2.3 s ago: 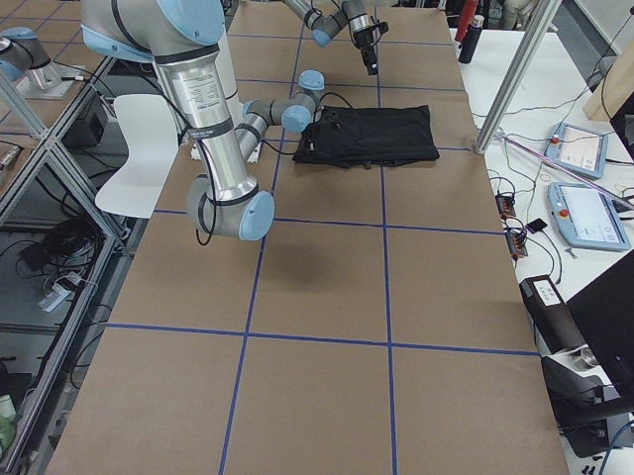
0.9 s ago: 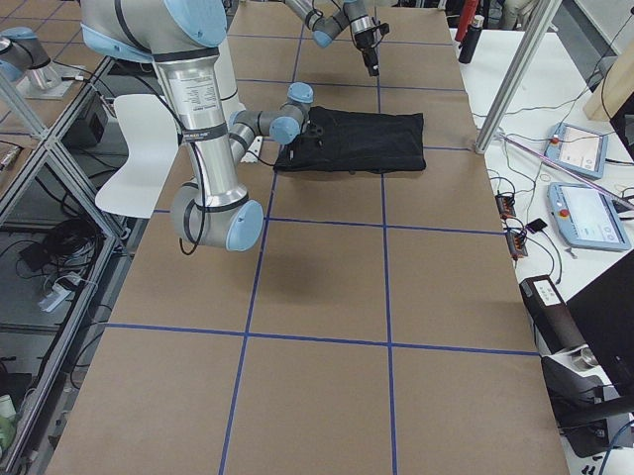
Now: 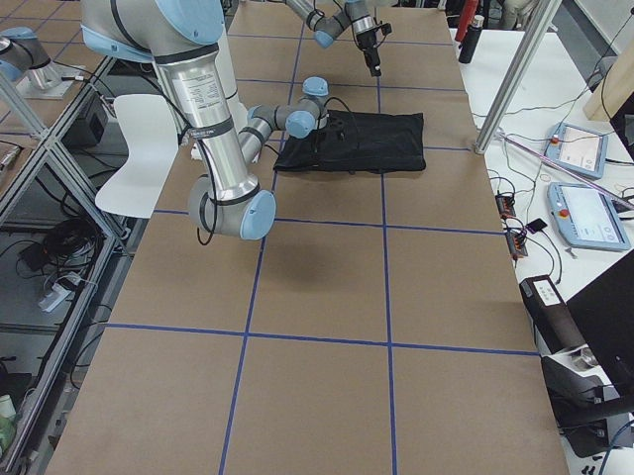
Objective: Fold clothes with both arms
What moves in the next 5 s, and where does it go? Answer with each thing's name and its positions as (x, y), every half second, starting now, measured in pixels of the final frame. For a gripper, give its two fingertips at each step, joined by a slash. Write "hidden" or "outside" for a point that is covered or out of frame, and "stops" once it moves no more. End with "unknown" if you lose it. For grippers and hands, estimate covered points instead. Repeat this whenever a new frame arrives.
robot's right gripper: (314, 151)/(315, 168) (315, 158)/(316, 173) (313, 161)/(314, 176) (315, 164)/(317, 179) (318, 170)/(321, 185) (323, 175)/(326, 191) (330, 161)/(334, 177) (341, 152)/(345, 167) (338, 161)/(342, 176) (339, 166)/(343, 181) (344, 176)/(349, 191)

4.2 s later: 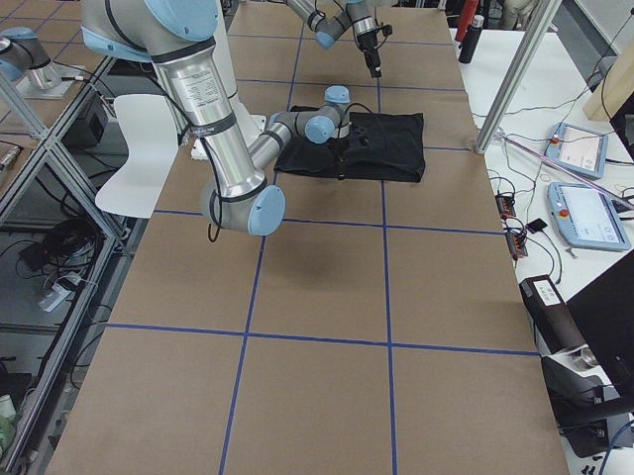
robot's right gripper: (337, 163)/(341, 178) (342, 170)/(347, 185) (344, 174)/(350, 190) (354, 155)/(360, 171) (362, 152)/(368, 168) (362, 158)/(368, 173) (360, 161)/(366, 175) (360, 163)/(366, 178) (363, 167)/(370, 182) (365, 173)/(371, 189) (368, 165)/(375, 181)

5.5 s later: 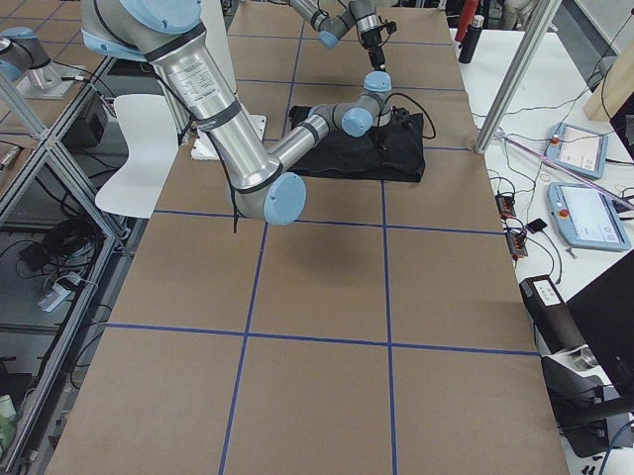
robot's right gripper: (375, 150)/(382, 166) (381, 157)/(388, 173) (380, 160)/(387, 176) (381, 165)/(388, 181) (391, 177)/(399, 194) (402, 174)/(410, 192) (410, 155)/(420, 171) (408, 158)/(418, 172) (405, 168)/(415, 182) (406, 176)/(415, 191) (408, 171)/(417, 188)

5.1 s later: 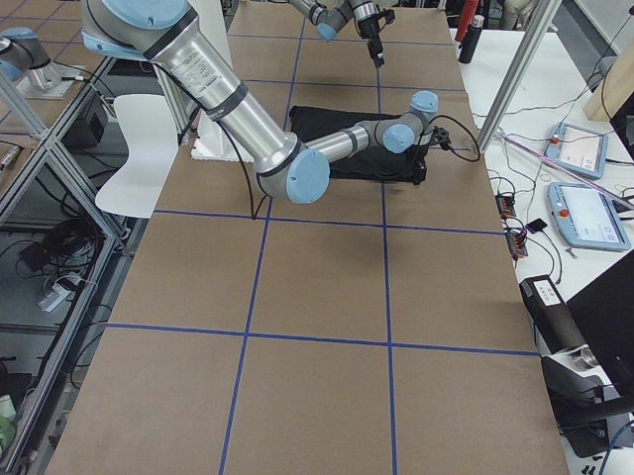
robot's left gripper: (379, 68)/(382, 65) (365, 69)/(369, 66) (330, 90)/(336, 86) (309, 104)/(315, 103) (296, 111)/(302, 111) (294, 115)/(297, 115) (297, 115)/(297, 115) (296, 108)/(296, 108) stops
robot's right gripper: (408, 168)/(416, 185) (391, 156)/(395, 176) (368, 149)/(368, 172) (355, 142)/(353, 165) (353, 141)/(352, 164) (353, 141)/(351, 164) (351, 142)/(349, 165) (337, 143)/(332, 164) (320, 142)/(313, 162) (309, 143)/(301, 162) (296, 148)/(288, 165)

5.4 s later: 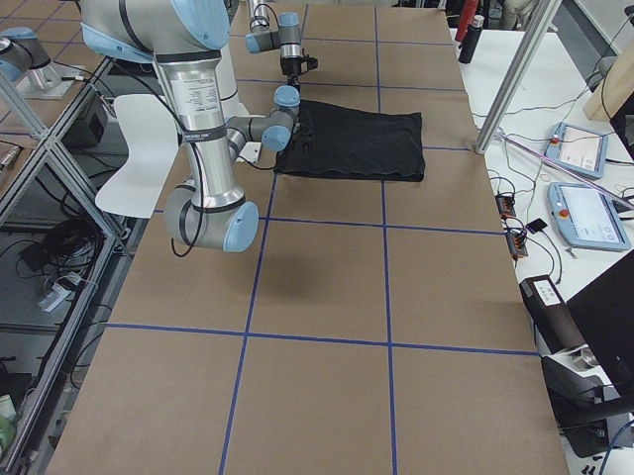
black garment: (353, 142) (353, 142) (353, 142) (353, 142) (353, 142) (353, 142) (353, 142) (346, 142) (334, 142) (336, 142) (348, 145)
robot's left gripper: (295, 109)/(295, 109) (295, 109)/(295, 109) (295, 109)/(295, 109) (295, 108)/(295, 108) (295, 108)/(295, 108) (295, 108)/(295, 108) (295, 107)/(295, 107) (292, 101)/(292, 101) (275, 104)/(275, 104) (275, 97)/(276, 97) (327, 89)/(327, 89)
robot's right gripper: (290, 150)/(282, 167) (288, 154)/(280, 171) (286, 155)/(277, 172) (284, 158)/(278, 170) (284, 158)/(278, 170) (285, 160)/(283, 165) (285, 161)/(285, 162) (277, 155)/(276, 156) (255, 146)/(255, 147) (275, 141)/(275, 141) (313, 136)/(313, 137)

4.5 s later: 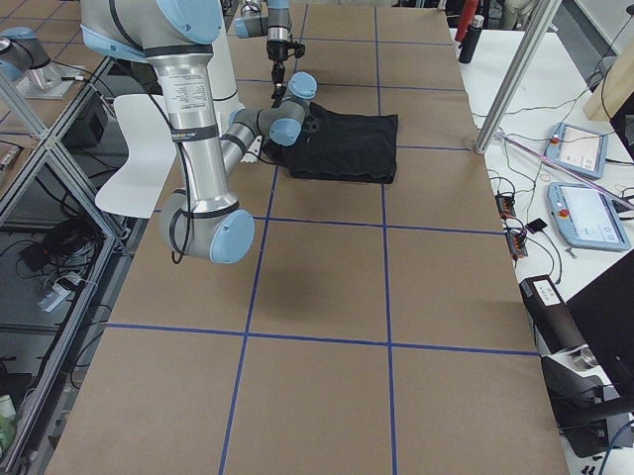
black garment: (336, 142) (348, 145) (358, 146) (362, 146) (367, 146) stops
robot's left gripper: (275, 97)/(276, 97) (327, 89)/(327, 89) (375, 94)/(375, 93) (389, 98)/(389, 98) (400, 103)/(400, 103) (403, 104)/(408, 103) (403, 99)/(414, 97) (397, 83)/(405, 81) (394, 48)/(398, 55) (399, 20)/(400, 30) (395, 14)/(394, 26)
robot's right gripper: (275, 141)/(275, 141) (313, 136)/(313, 137) (356, 143)/(356, 144) (382, 145)/(381, 146) (390, 147)/(390, 148) (396, 145)/(391, 154) (403, 135)/(394, 153) (415, 137)/(407, 157) (411, 168)/(407, 188) (410, 206)/(412, 229) (398, 236)/(405, 264)

